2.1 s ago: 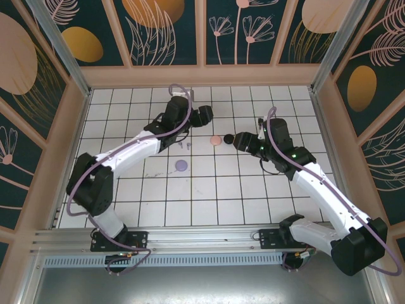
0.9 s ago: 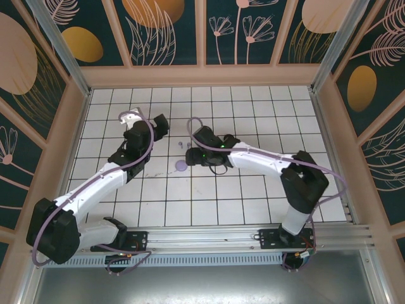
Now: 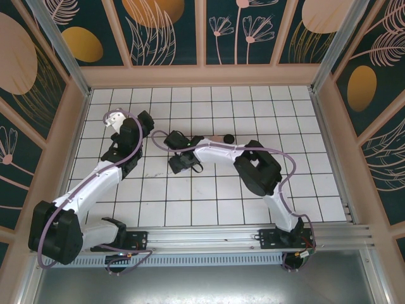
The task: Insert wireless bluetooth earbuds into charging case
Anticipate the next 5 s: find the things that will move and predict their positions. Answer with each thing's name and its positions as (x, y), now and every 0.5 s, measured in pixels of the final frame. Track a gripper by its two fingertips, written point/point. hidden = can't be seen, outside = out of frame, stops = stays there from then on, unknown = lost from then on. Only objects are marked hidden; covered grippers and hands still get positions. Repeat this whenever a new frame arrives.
purple charging case: (182, 165) (182, 165) hidden hidden hidden hidden (216, 143) (213, 143) (210, 142) stops
robot's left gripper: (122, 127)/(140, 112) (122, 127)/(140, 112) (127, 127)/(144, 113) (137, 131)/(155, 119) (153, 135)/(170, 126) (175, 141)/(191, 136) (190, 144)/(199, 142) (199, 145)/(206, 144) (203, 144)/(209, 143) (205, 143)/(209, 142) (206, 141)/(209, 141)
robot's right gripper: (175, 166)/(188, 159) (176, 165)/(187, 159) (179, 166)/(187, 161) (182, 165)/(190, 161) (197, 161)/(206, 159) (215, 142)/(224, 144) (213, 134)/(220, 140) (210, 135)/(216, 142) (206, 134)/(212, 141) stops

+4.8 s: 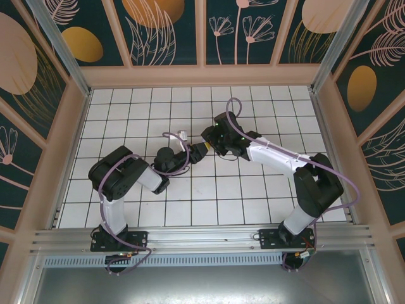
robot's left gripper: (205, 142)/(209, 141) (207, 141)/(208, 141) (207, 141)/(208, 141) (210, 144)/(212, 144) stops
robot's right gripper: (203, 135)/(210, 141) (204, 134)/(210, 141) (206, 124)/(216, 136) (228, 137)/(240, 143) (233, 140)/(253, 144) (241, 137)/(263, 143) (241, 138)/(264, 141) (228, 138)/(249, 138) (216, 141)/(232, 139) (214, 142)/(229, 140) (223, 143)/(236, 142)

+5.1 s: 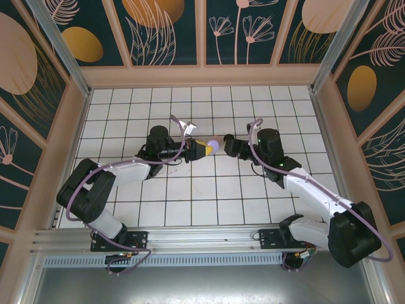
robot's right gripper: (225, 142)/(239, 142) (219, 147)/(230, 144) (216, 145)/(227, 143) (222, 142)/(233, 141) (232, 141)/(247, 141) (234, 138)/(249, 138) (224, 138)/(231, 138) (221, 139)/(226, 139) (218, 140)/(224, 139) (217, 139)/(221, 138) (218, 138)/(218, 138)

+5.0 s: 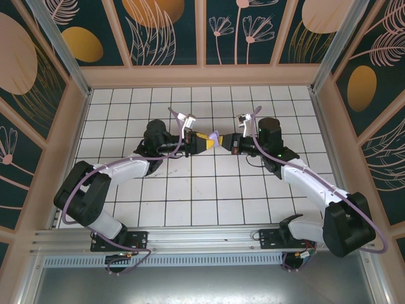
purple charging case: (214, 139) (214, 139) (215, 139) (216, 138) (218, 137) (222, 138) (218, 147) (213, 151) (211, 153) stops
robot's left gripper: (214, 139)/(215, 140) (214, 138)/(215, 140) (215, 139)/(215, 141) (216, 138)/(216, 139) (217, 139)/(219, 144) (210, 133)/(216, 142) (205, 147)/(212, 156) (205, 152)/(210, 160) (207, 152)/(211, 160) (209, 154)/(211, 159) (209, 155)/(210, 157)
robot's right gripper: (218, 138)/(218, 138) (218, 138)/(218, 138) (218, 138)/(221, 138) (220, 137)/(220, 137) (222, 135)/(222, 135) (229, 134)/(229, 134) (221, 145)/(221, 145) (216, 150)/(216, 150) (215, 151)/(215, 150) stops

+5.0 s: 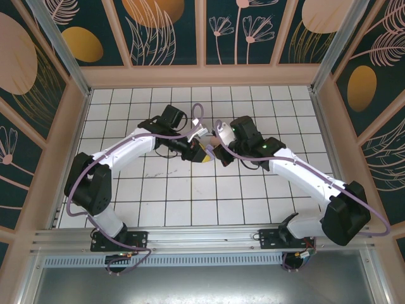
purple charging case: (209, 152) (192, 135) (169, 117) (149, 108) (135, 104) (135, 103) (135, 103) (137, 102) (140, 103) (146, 107) (164, 121)
robot's left gripper: (209, 155)/(210, 157) (201, 142)/(203, 144) (171, 119)/(175, 120) (152, 109)/(156, 109) (136, 104)/(140, 103) (136, 103)/(140, 102) (137, 103)/(140, 102) (138, 102)/(141, 102) (140, 103)/(144, 102) (147, 104)/(150, 104) (161, 118)/(164, 119)
robot's right gripper: (213, 149)/(213, 149) (218, 142)/(228, 134) (207, 142)/(218, 138) (183, 138)/(192, 136) (175, 138)/(183, 136) (175, 143)/(182, 141) (175, 144)/(181, 142) (176, 144)/(181, 142) (177, 142)/(179, 142) (181, 122)/(183, 122) (203, 118)/(205, 118)

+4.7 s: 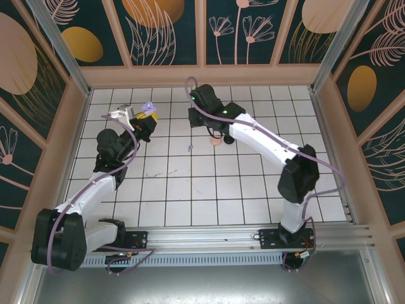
purple charging case: (149, 109) (177, 131) (196, 138) (198, 136) (199, 134) (199, 135) (199, 135) (199, 135) (195, 131) (185, 126) (166, 120)
purple earbud: hidden hidden (208, 130) (202, 133) (197, 135) (196, 135) (196, 135) hidden (191, 130) (183, 127) (164, 121)
robot's left gripper: (150, 110)/(153, 110) (178, 131)/(181, 134) (197, 138)/(200, 142) (201, 135)/(203, 139) (201, 134)/(204, 138) (202, 135)/(204, 139) (202, 135)/(204, 139) (202, 136)/(204, 140) (199, 131)/(202, 134) (186, 127)/(189, 129) (164, 120)/(168, 121)
robot's right gripper: (194, 113)/(195, 113) (211, 121)/(213, 121) (210, 128)/(211, 127) (201, 131)/(202, 130) (198, 132)/(199, 132) (198, 131)/(199, 131) (198, 131)/(199, 130) (197, 133)/(198, 133) (195, 131)/(205, 125) (215, 111)/(229, 111) (201, 132)/(211, 136)

